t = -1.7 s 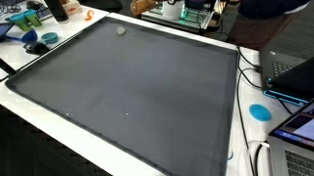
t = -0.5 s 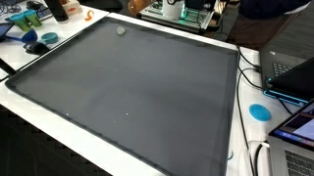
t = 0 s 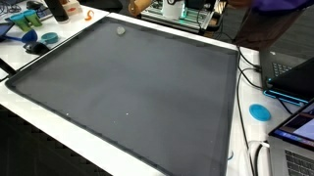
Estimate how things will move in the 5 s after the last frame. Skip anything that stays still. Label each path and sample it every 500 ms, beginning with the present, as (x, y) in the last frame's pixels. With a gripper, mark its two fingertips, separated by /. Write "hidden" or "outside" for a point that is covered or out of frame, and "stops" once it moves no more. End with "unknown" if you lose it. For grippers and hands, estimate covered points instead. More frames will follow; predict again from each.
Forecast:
wooden roller with handle: (139, 4) (137, 4) (135, 4) (131, 4) (116, 4) (113, 10) (115, 18) (118, 21) (120, 22) (123, 22) (126, 21)
black robot gripper: outside outside outside outside outside outside (114, 7)/(120, 5) (116, 14)/(122, 12) (118, 15)/(124, 14) (121, 15)/(127, 13) (124, 15)/(129, 13)

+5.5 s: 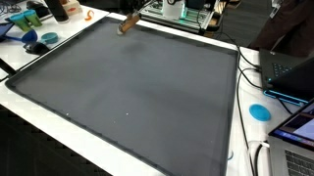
wooden roller with handle: (129, 20) (131, 19) (123, 12) (112, 8) (107, 7) (104, 8) (103, 9) (103, 11) (103, 12) stops

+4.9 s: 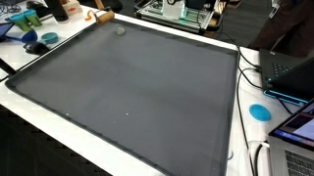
wooden roller with handle: (103, 13) (103, 14) (101, 11) (99, 9) hidden hidden hidden hidden (113, 10) (113, 14) (113, 18)

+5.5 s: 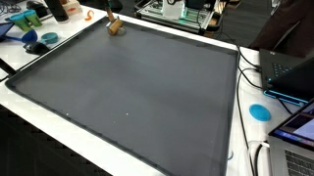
wooden roller with handle: (113, 22) (114, 23) (116, 24) (116, 24) (117, 25) (118, 25) (120, 25) (128, 26) (137, 27) (149, 28) (150, 28)
black robot gripper: (105, 8)/(110, 6) (106, 9)/(111, 7) (107, 10)/(112, 8) (108, 11)/(113, 8) (109, 11)/(113, 9) (109, 11)/(114, 9) (111, 12)/(116, 9) (119, 13)/(124, 11) (128, 15)/(132, 12) (139, 18)/(143, 15) (140, 17)/(144, 14)

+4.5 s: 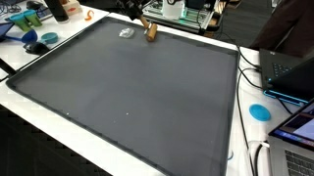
wooden roller with handle: (149, 28) (150, 28) (147, 23) (143, 18) (140, 13) (136, 10) (133, 8) (131, 9) (128, 11) (125, 13) (122, 16)

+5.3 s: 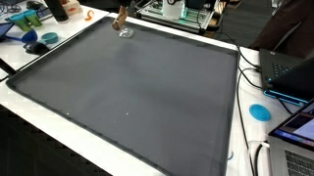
wooden roller with handle: (120, 17) (118, 18) (114, 16) (112, 12) (113, 9) (113, 7) (112, 6) (111, 6) (106, 6) (101, 7) (98, 8)
black robot gripper: (121, 7)/(126, 5) (118, 7)/(124, 5) (114, 4)/(119, 3) outside outside outside outside outside outside outside outside

